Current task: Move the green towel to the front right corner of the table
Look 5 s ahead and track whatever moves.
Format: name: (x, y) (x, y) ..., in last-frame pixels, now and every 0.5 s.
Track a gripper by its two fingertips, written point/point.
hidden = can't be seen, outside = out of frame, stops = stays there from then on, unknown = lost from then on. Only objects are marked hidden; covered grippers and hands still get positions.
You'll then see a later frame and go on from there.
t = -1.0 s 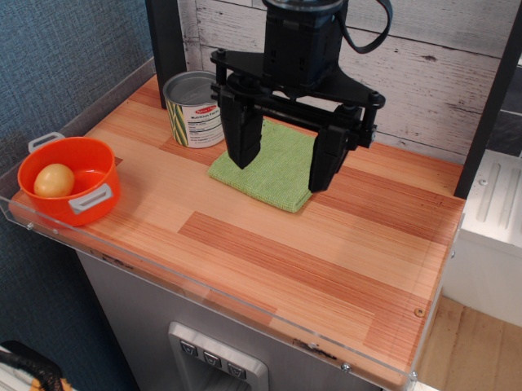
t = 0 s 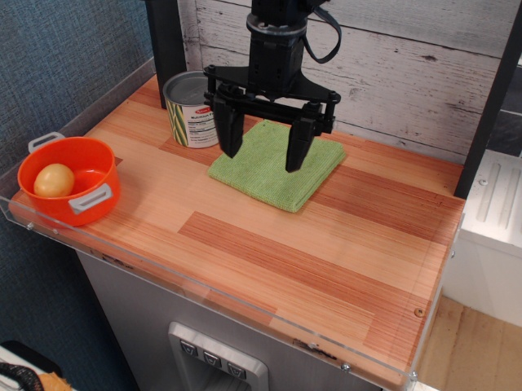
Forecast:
green towel: (278, 165) (278, 165) (278, 165) (279, 166) (289, 179) (320, 206) (355, 232) (374, 250) (382, 256) (376, 263) (374, 262)
black robot gripper: (231, 156)/(291, 171) (256, 153)/(276, 159) (268, 152)/(273, 154) (273, 167)/(279, 169) (284, 182)/(290, 183) (314, 208)/(321, 210) (349, 236)/(356, 238) (369, 254)/(377, 255) (377, 259)/(385, 261) (360, 254)/(391, 259) (340, 225)/(391, 233)

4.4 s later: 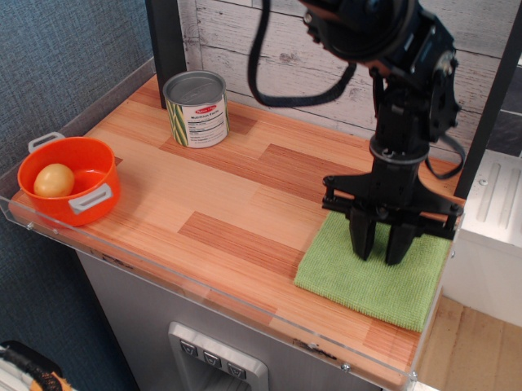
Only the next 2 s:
black robot gripper: (364, 260)/(391, 264) (344, 231)/(391, 238) (324, 201)/(391, 212) (289, 156)/(365, 166) (264, 92)/(338, 99)

